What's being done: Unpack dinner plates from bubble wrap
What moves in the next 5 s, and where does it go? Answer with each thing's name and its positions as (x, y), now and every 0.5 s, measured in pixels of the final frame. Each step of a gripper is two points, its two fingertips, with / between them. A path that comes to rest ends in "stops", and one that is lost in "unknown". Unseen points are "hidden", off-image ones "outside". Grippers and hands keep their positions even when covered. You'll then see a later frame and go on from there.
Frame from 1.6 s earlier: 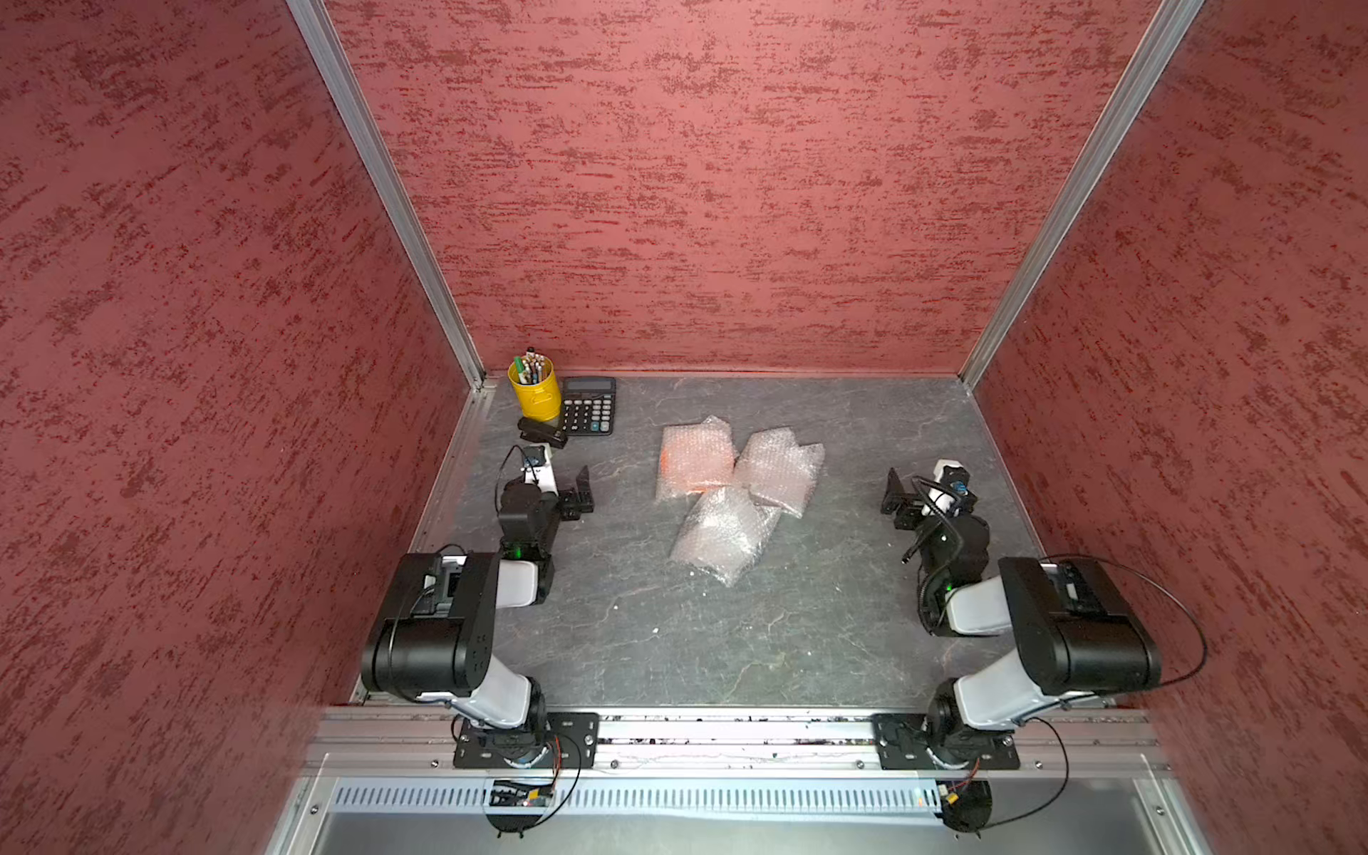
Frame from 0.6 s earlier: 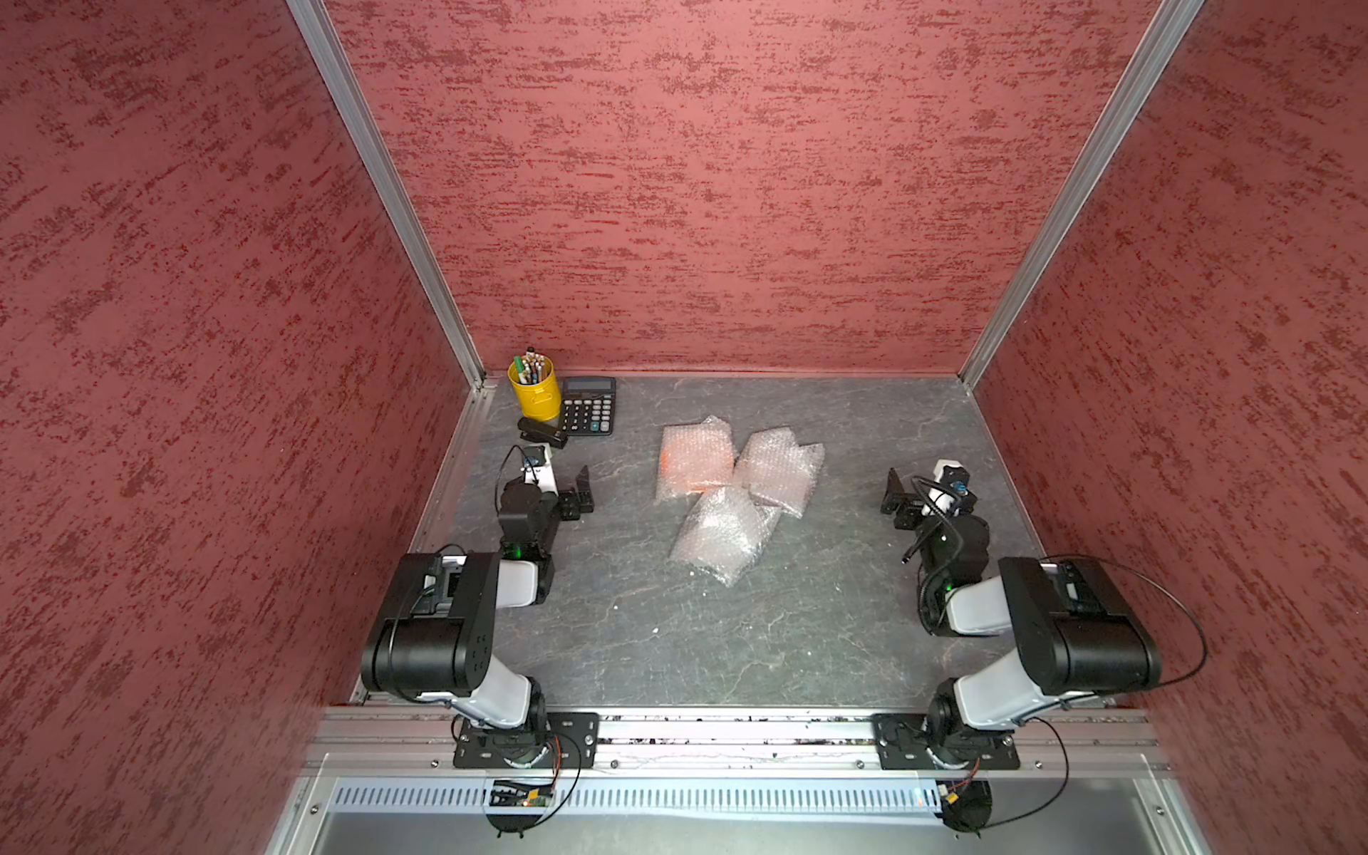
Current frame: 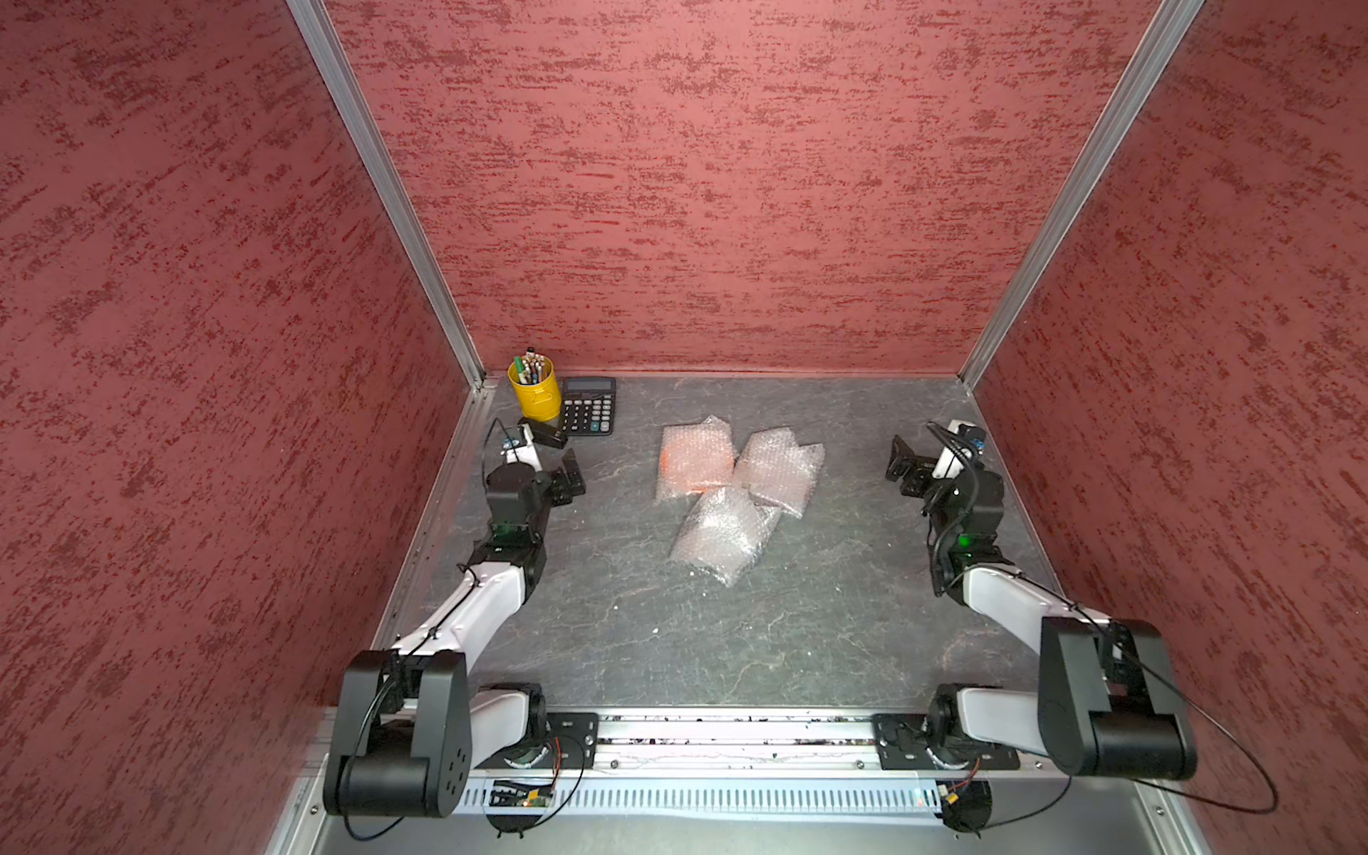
robot's left gripper: (520, 463)/(571, 453) (646, 491)/(688, 498) (679, 524)/(707, 523) (692, 544)/(710, 543) (684, 576)/(706, 576) (697, 554)/(726, 561) (725, 568)/(749, 584) stops
robot's right gripper: (897, 438)/(946, 447) (818, 475)/(851, 473) (767, 516)/(784, 514) (753, 515)/(765, 513) (738, 521)/(749, 518) (757, 511)/(773, 509) (779, 528)/(797, 528) (782, 527)/(800, 527) (781, 541)/(798, 541) stops

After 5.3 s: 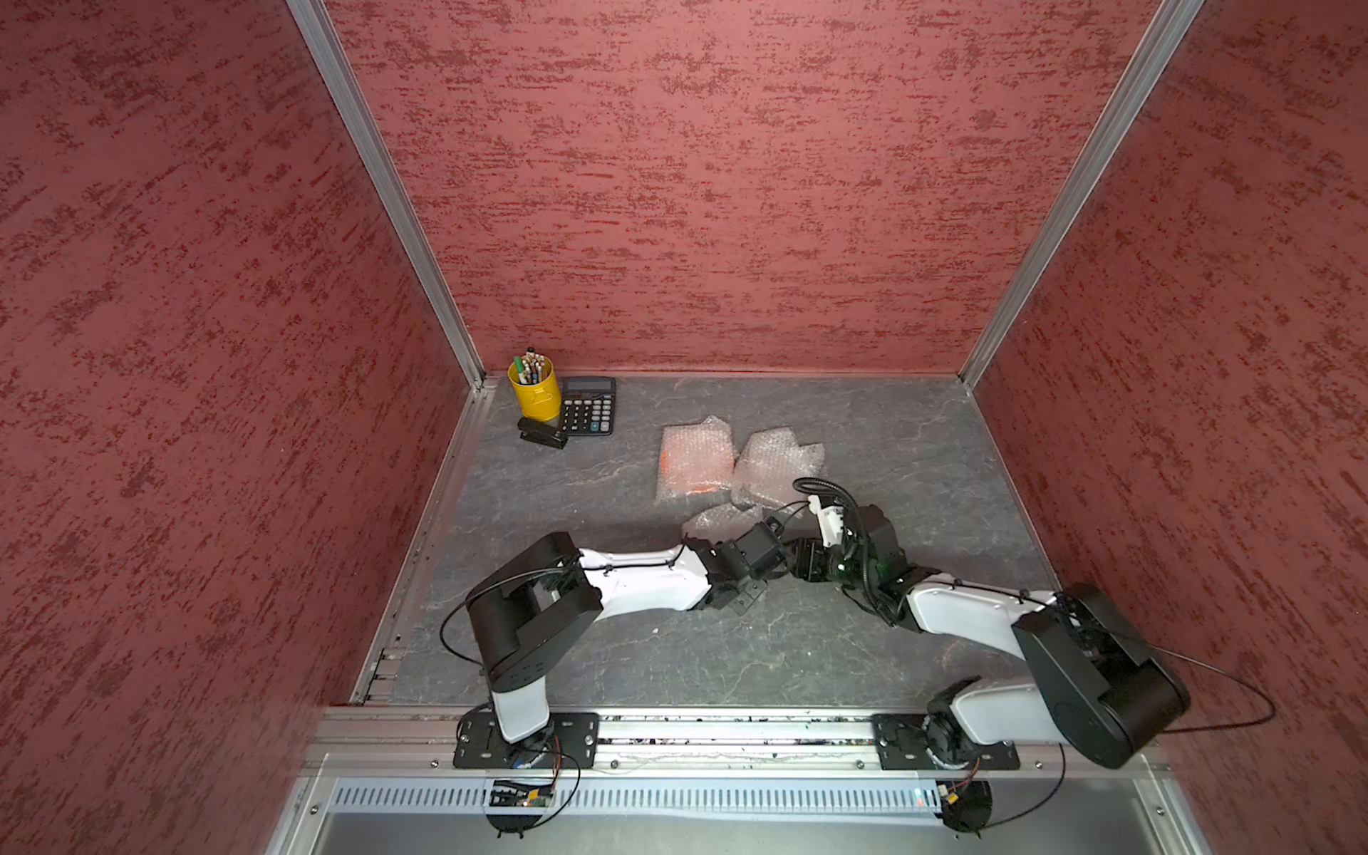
robot's left gripper: (738, 573)/(738, 573) (736, 562)/(736, 562) (736, 568)/(736, 568) (737, 571)/(737, 571) (735, 570)/(735, 570) (727, 567)/(735, 574) (733, 559)/(750, 576) (737, 566)/(739, 568) (733, 565)/(733, 565) (719, 558)/(719, 558) (703, 558)/(703, 558)
robot's right gripper: (775, 549)/(791, 549) (767, 561)/(780, 561) (765, 555)/(776, 556) (758, 543)/(767, 544) (764, 546)/(764, 546) (765, 545)/(765, 545) (764, 545)/(764, 545) (764, 545)/(764, 545) (765, 544)/(765, 544) (763, 534)/(773, 536) (752, 531)/(762, 530)

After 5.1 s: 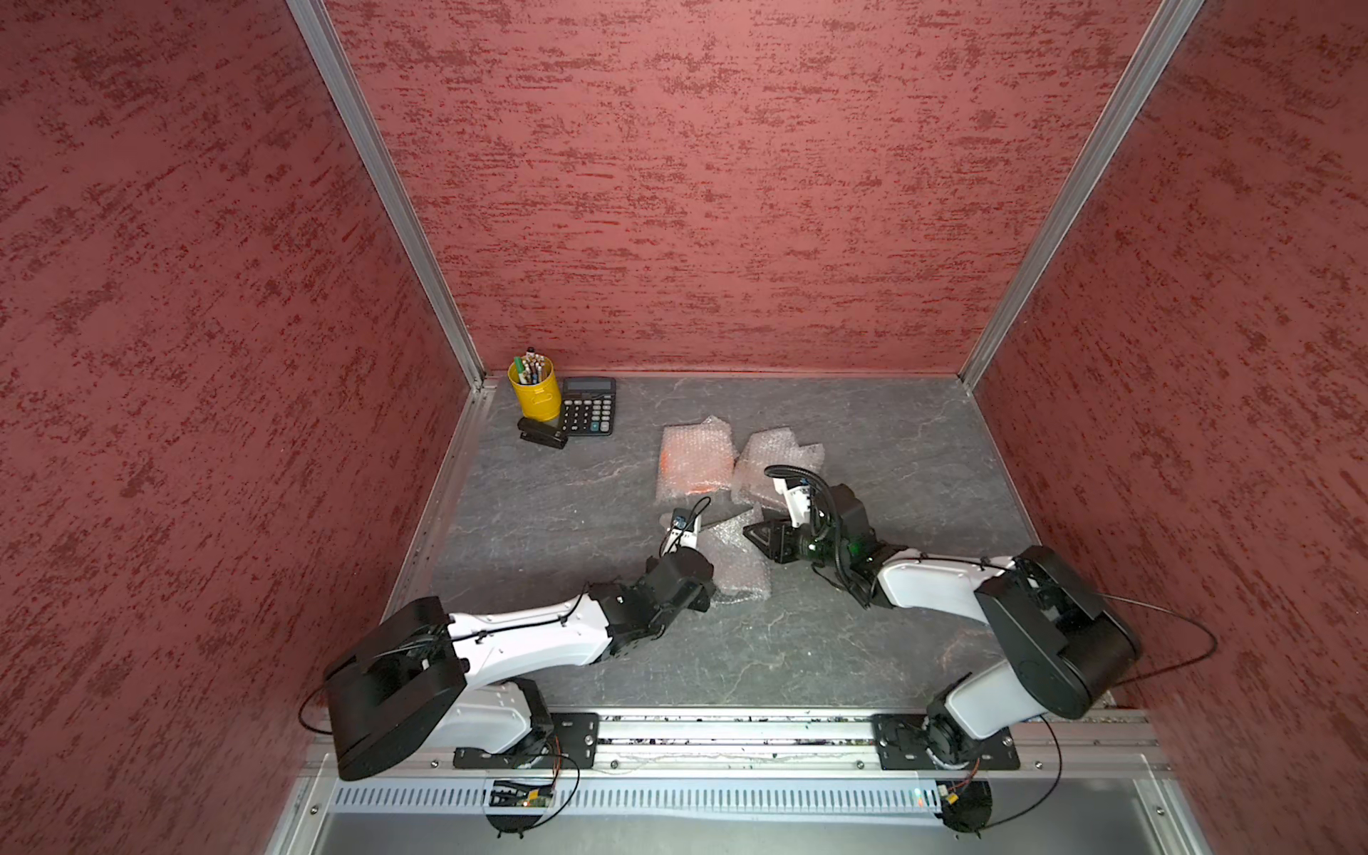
robot's left gripper: (700, 559)/(700, 559) (666, 553)/(690, 555) (638, 525)/(664, 525) (652, 524)/(676, 524) (657, 523)/(676, 522) (657, 547)/(672, 546) (644, 565)/(654, 563) (651, 538)/(661, 536) (657, 551)/(662, 550) stops
robot's right gripper: (744, 531)/(753, 530) (718, 550)/(727, 547) (711, 553)/(720, 550) (691, 548)/(703, 543) (682, 557)/(692, 552) (681, 558)/(692, 552) (683, 555)/(694, 550) (686, 551)/(697, 547) (689, 553)/(702, 547) (692, 547)/(697, 544) (703, 539)/(703, 539)

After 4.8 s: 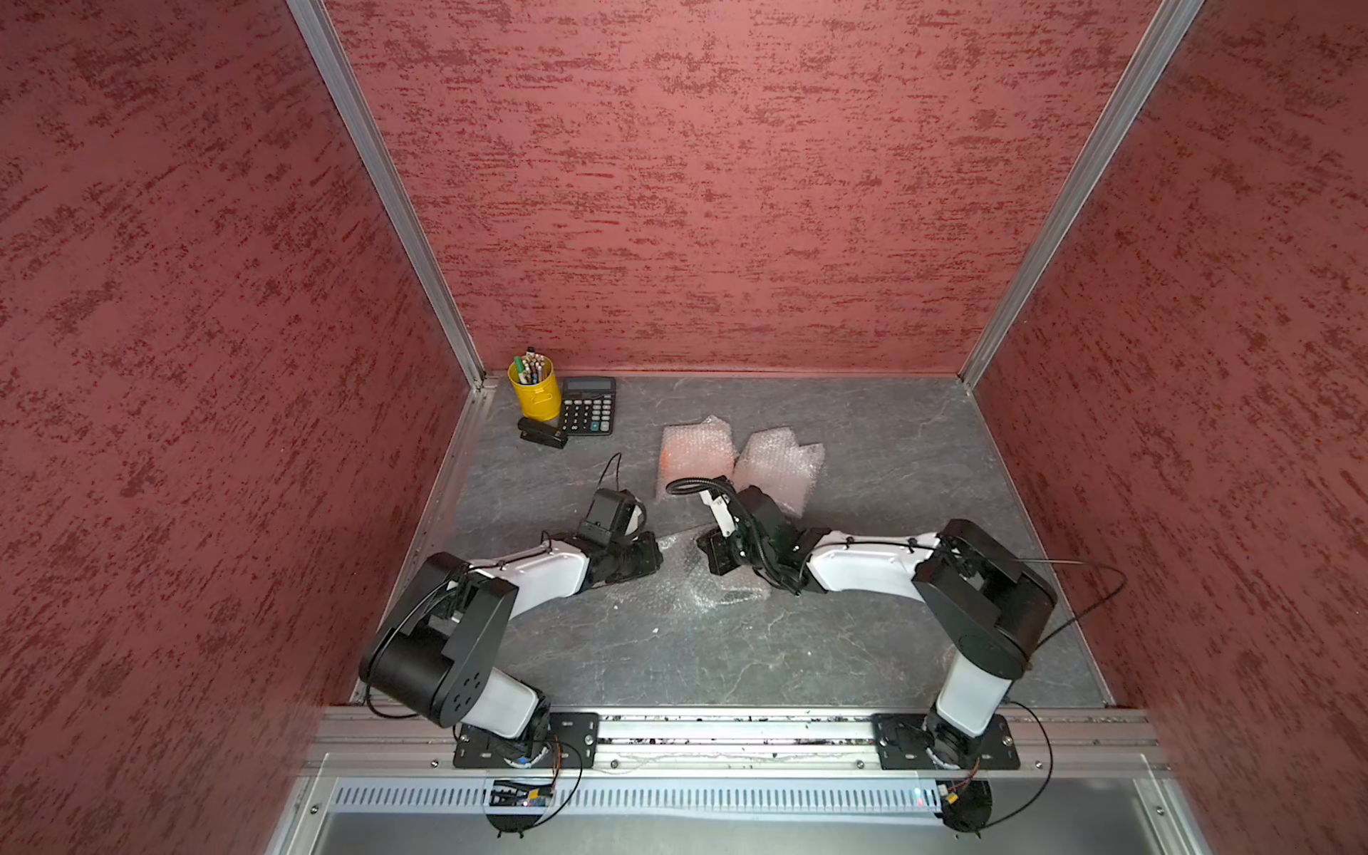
robot's left gripper: (658, 561)/(662, 559) (659, 560)/(663, 559) (659, 560)/(663, 559) (659, 560)/(663, 559) (659, 560)/(663, 559) (659, 560)/(663, 559) (659, 559)/(663, 559) (660, 560)/(663, 559) (661, 563)/(666, 563) (674, 546)/(697, 550) (713, 563)/(736, 581)
robot's right gripper: (698, 543)/(699, 543) (714, 533)/(714, 533) (751, 521)/(751, 521) (789, 521)/(789, 521) (817, 530)/(818, 530) (832, 513)/(858, 518) (802, 497)/(828, 495) (766, 535)/(785, 528) (777, 544)/(793, 541) stops

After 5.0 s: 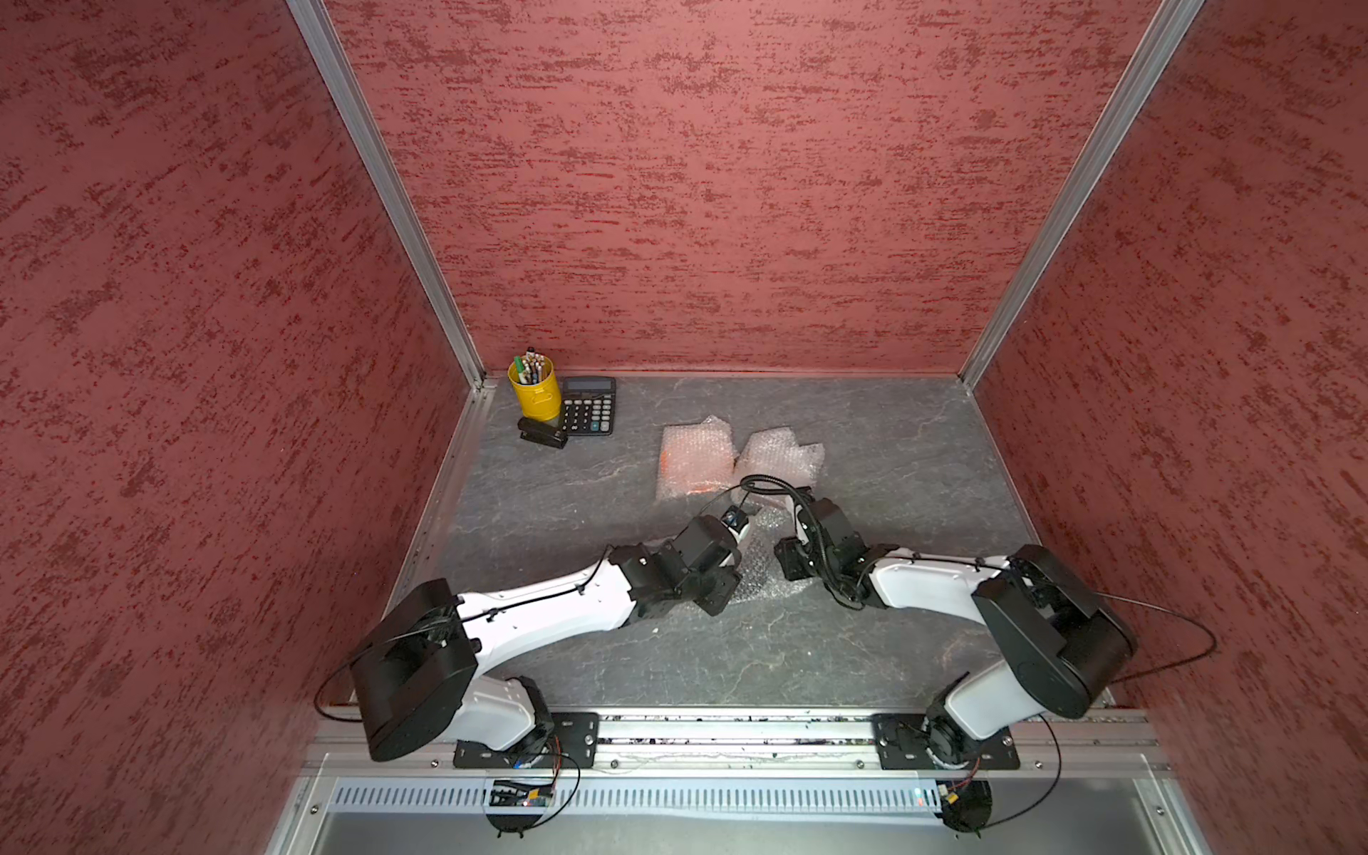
robot's left gripper: (713, 563)/(736, 581) (719, 570)/(736, 586) (726, 580)/(726, 580) (730, 577)/(730, 577) (690, 535)/(690, 535) (659, 521)/(659, 521) (630, 501)/(658, 508) (650, 501)/(668, 503) (656, 537)/(672, 537) (650, 552)/(666, 550) (644, 558)/(661, 556)
robot's right gripper: (777, 550)/(793, 548) (777, 550)/(792, 547) (775, 548)/(791, 545) (769, 542)/(785, 539) (768, 529)/(789, 526) (768, 524)/(789, 520) (767, 526)/(788, 522) (764, 528)/(784, 524) (759, 535)/(779, 530) (740, 526)/(758, 519) (713, 525)/(732, 517)

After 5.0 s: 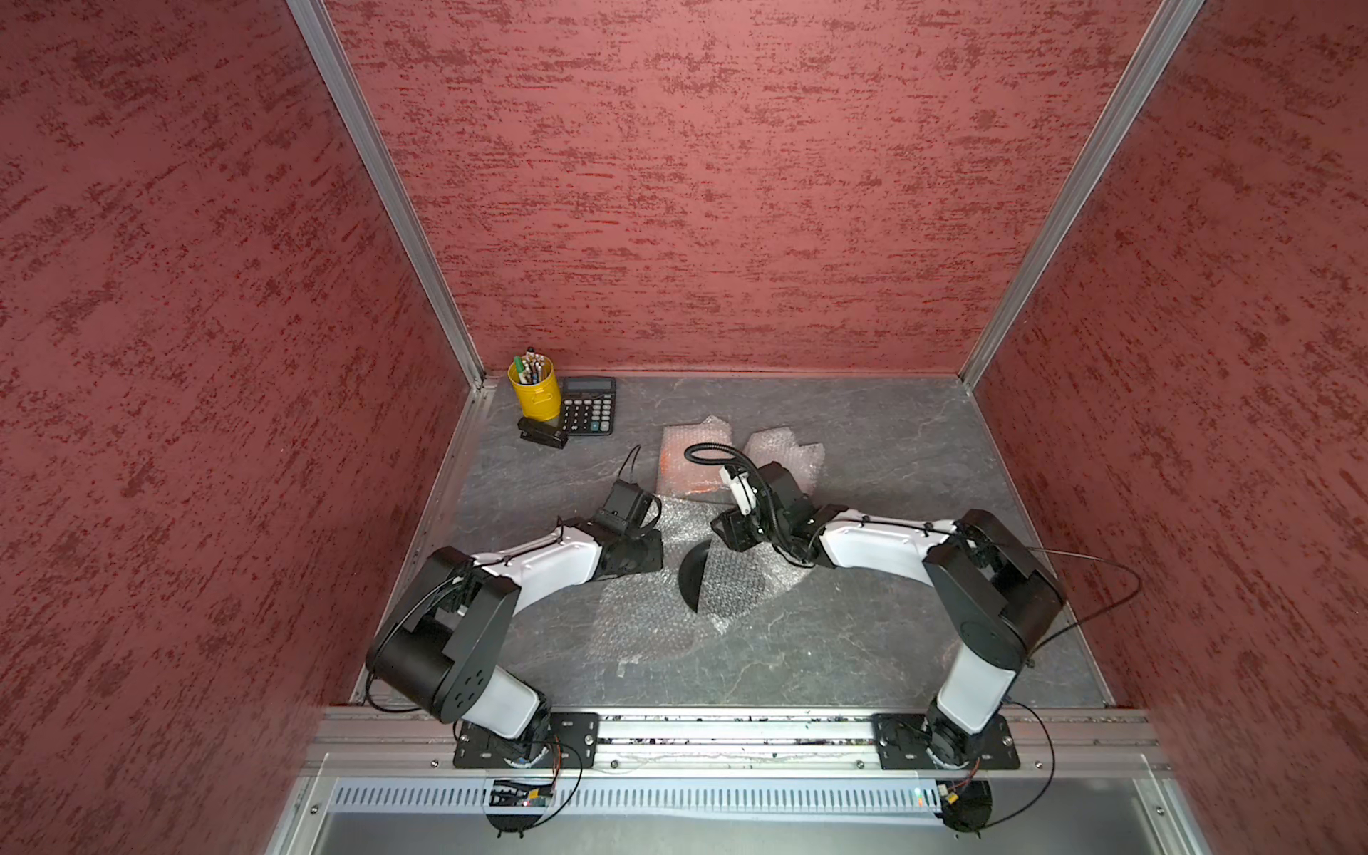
robot's right gripper: (713, 526)/(732, 517) (714, 536)/(730, 528) (720, 532)/(724, 530) (723, 527)/(723, 527) (735, 531)/(735, 531) (758, 558)/(758, 558) (782, 585)/(782, 585) (803, 594)/(807, 593) (839, 576)/(857, 580) (796, 542)/(816, 541) (781, 607)/(799, 603)

